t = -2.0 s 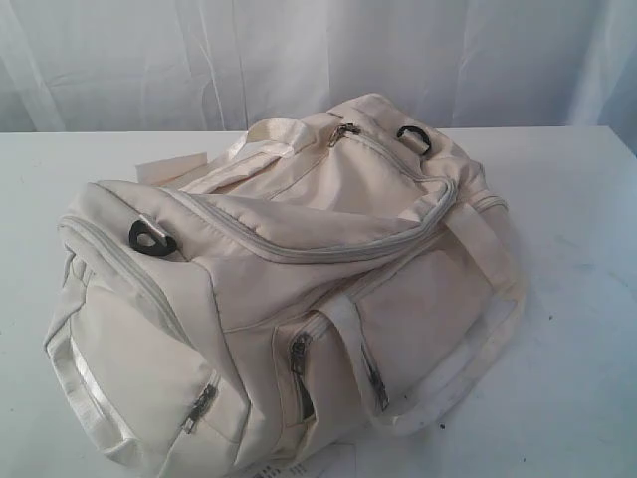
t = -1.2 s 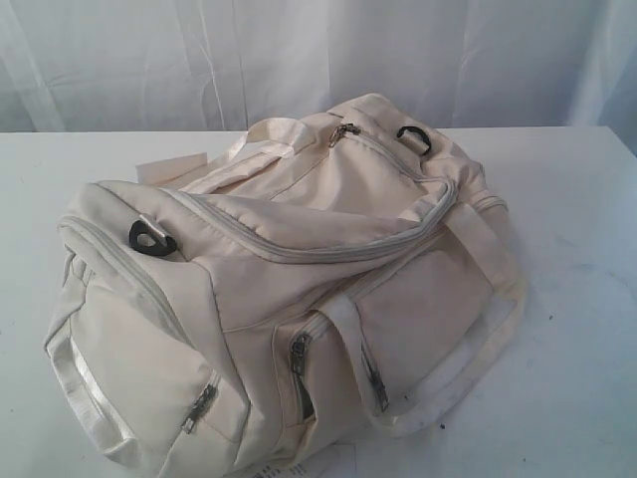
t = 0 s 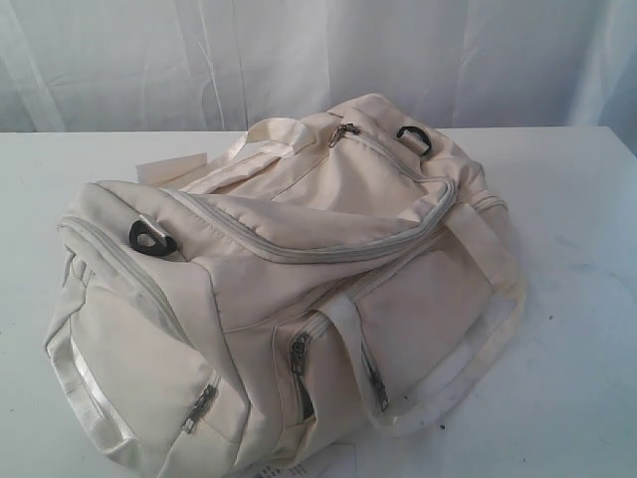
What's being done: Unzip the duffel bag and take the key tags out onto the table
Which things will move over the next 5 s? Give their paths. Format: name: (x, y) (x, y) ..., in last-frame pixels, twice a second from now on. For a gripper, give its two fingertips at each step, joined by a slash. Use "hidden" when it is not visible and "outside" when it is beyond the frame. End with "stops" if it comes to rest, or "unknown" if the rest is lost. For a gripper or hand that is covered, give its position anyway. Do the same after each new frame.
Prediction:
cream duffel bag: (283, 285) (283, 285) (283, 285) (283, 285) (283, 285) (285, 286) (267, 291) (263, 292) stops
robot's left gripper: outside outside outside (122, 218)/(125, 221) (169, 235)/(191, 265) (219, 289)/(238, 346) (126, 332)/(130, 348) (123, 331)/(134, 374) (4, 264)/(8, 267) (28, 260)/(32, 263) (32, 258)/(36, 261)
robot's right gripper: outside outside outside outside (521, 258)/(521, 258) (509, 264)/(509, 264) (508, 262)/(508, 262) (468, 140)/(468, 140) (358, 116)/(364, 113) (315, 145)/(341, 120) (349, 150)/(355, 145)

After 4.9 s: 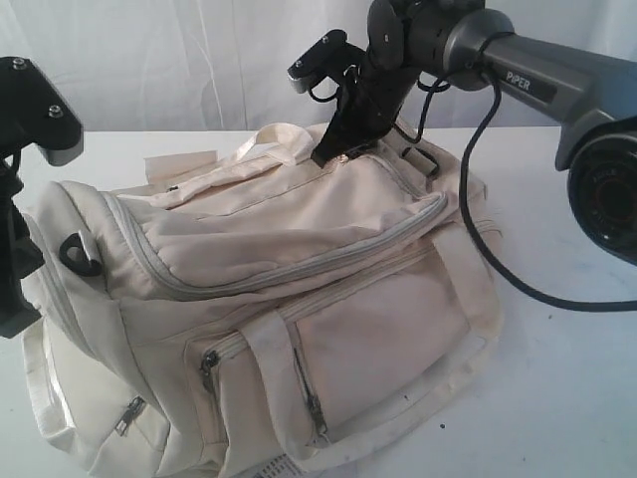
cream duffel bag: (261, 293) (263, 291) (264, 290) (265, 290) (267, 290) (278, 296) (297, 307) stops
robot's left gripper: (30, 259)/(33, 263) (36, 259)/(40, 262) (39, 259)/(43, 263) (40, 259)/(43, 263) (40, 260)/(44, 263) (41, 260)/(45, 263) (127, 219)/(130, 222) (289, 219)/(292, 221) (275, 312)/(277, 315) (328, 255)/(330, 256) (331, 145)/(333, 145)
robot's right gripper: (348, 154)/(353, 150) (359, 126)/(365, 122) (371, 143)/(377, 139) (375, 121)/(381, 116) (381, 110)/(388, 106) (416, 134)/(423, 130) (444, 155)/(452, 150) (442, 155)/(450, 150) (442, 180)/(449, 176) (444, 181)/(452, 176) (441, 176)/(449, 171)

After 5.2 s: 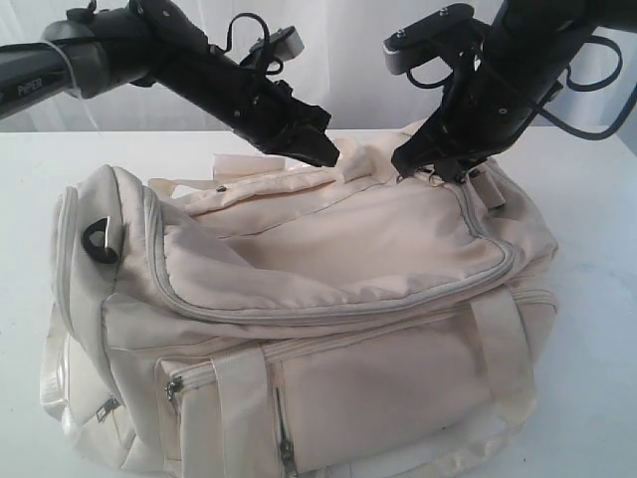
cream duffel bag: (297, 307) (297, 307) (297, 306) (298, 303) (298, 303) (298, 302) (296, 301) (296, 302) (296, 303) (292, 302) (279, 301)
robot's left gripper: (329, 164)/(344, 161) (345, 174)/(380, 166) (366, 159)/(370, 158) (347, 120)/(350, 119) (343, 119)/(347, 118) (343, 125)/(346, 124) (328, 118)/(331, 117) (311, 87)/(313, 87) (285, 211)/(288, 212) (268, 368)/(271, 370) (155, 342)/(159, 344)
robot's right gripper: (441, 175)/(449, 171) (439, 176)/(447, 172) (438, 176)/(447, 172) (440, 183)/(448, 179) (471, 214)/(479, 209) (497, 242)/(506, 237) (524, 305)/(524, 305) (558, 184)/(579, 172) (572, 167)/(607, 152) (521, 189)/(550, 175) (506, 186)/(558, 164)

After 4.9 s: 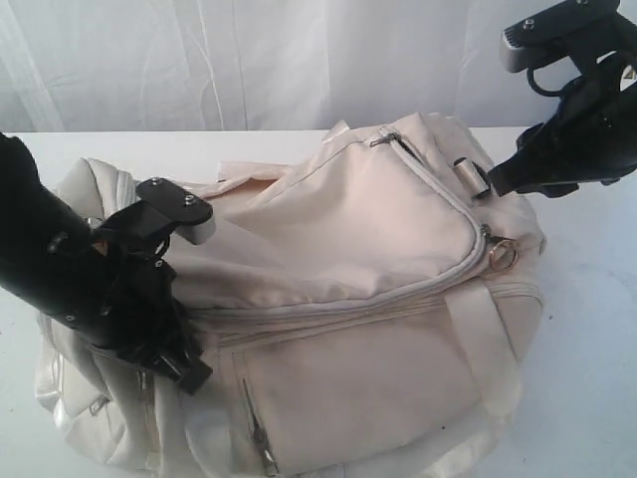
cream duffel bag: (288, 301) (252, 303) stops
robot's left gripper: (188, 354)/(191, 356) (113, 296)/(116, 298) (283, 224)/(286, 225) (380, 298)/(384, 299) (385, 308)/(416, 318) (386, 319)/(429, 325) (427, 310)/(471, 313) (402, 322)/(446, 330) (411, 318)/(454, 323) (418, 326)/(466, 329) (416, 328)/(454, 329)
robot's right gripper: (512, 187)/(556, 167) (479, 202)/(534, 187) (422, 208)/(471, 200) (405, 248)/(450, 243) (421, 248)/(429, 247) (426, 215)/(432, 214) stops

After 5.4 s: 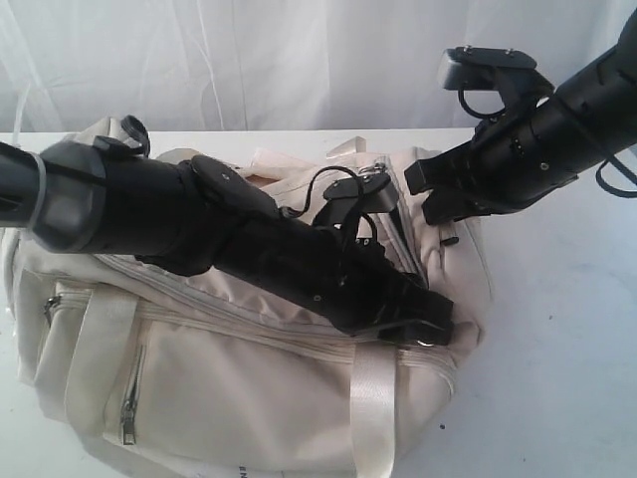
robot's left gripper: (423, 331)/(459, 334) (392, 340)/(430, 353) (371, 357)/(407, 373) (376, 346)/(413, 360) (372, 350)/(410, 363) (379, 345)/(416, 358) (374, 355)/(411, 368) (340, 395)/(375, 413) (278, 380)/(311, 404) (207, 372)/(240, 399) (124, 338)/(158, 368)
robot's right gripper: (426, 218)/(432, 217) (426, 219)/(432, 219) (426, 223)/(432, 223) (384, 199)/(441, 200) (359, 240)/(410, 243) (375, 254)/(387, 254) (395, 231)/(397, 231) (395, 235)/(397, 236) (395, 232)/(397, 232) stops

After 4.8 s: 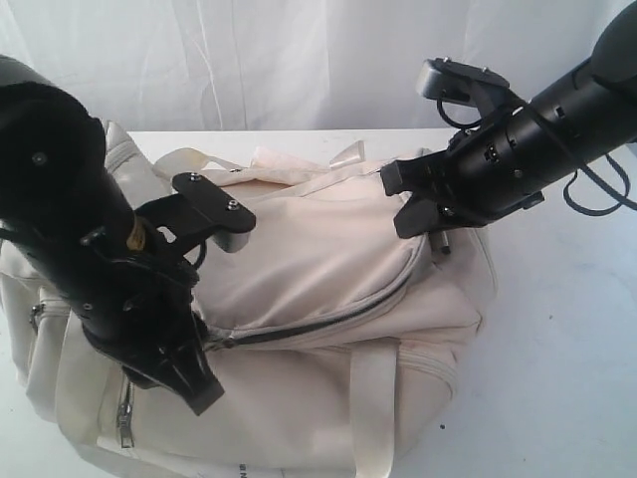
robot's left gripper: (163, 352)/(197, 381) (77, 317)/(113, 349) (0, 263)/(39, 299) outside/(1, 259) outside/(12, 262) outside/(32, 270) (8, 243)/(42, 277) (12, 245)/(46, 278) (12, 249)/(44, 281) (17, 244)/(21, 247) (20, 277)/(24, 280)
robot's right gripper: (399, 230)/(401, 230) (400, 231)/(402, 231) (402, 233)/(404, 233) (402, 234)/(404, 234) (375, 185)/(415, 170) (245, 277)/(265, 216) (180, 335)/(194, 253) (153, 354)/(172, 280) (157, 326)/(159, 320) (181, 348)/(183, 342) (184, 351)/(186, 345)

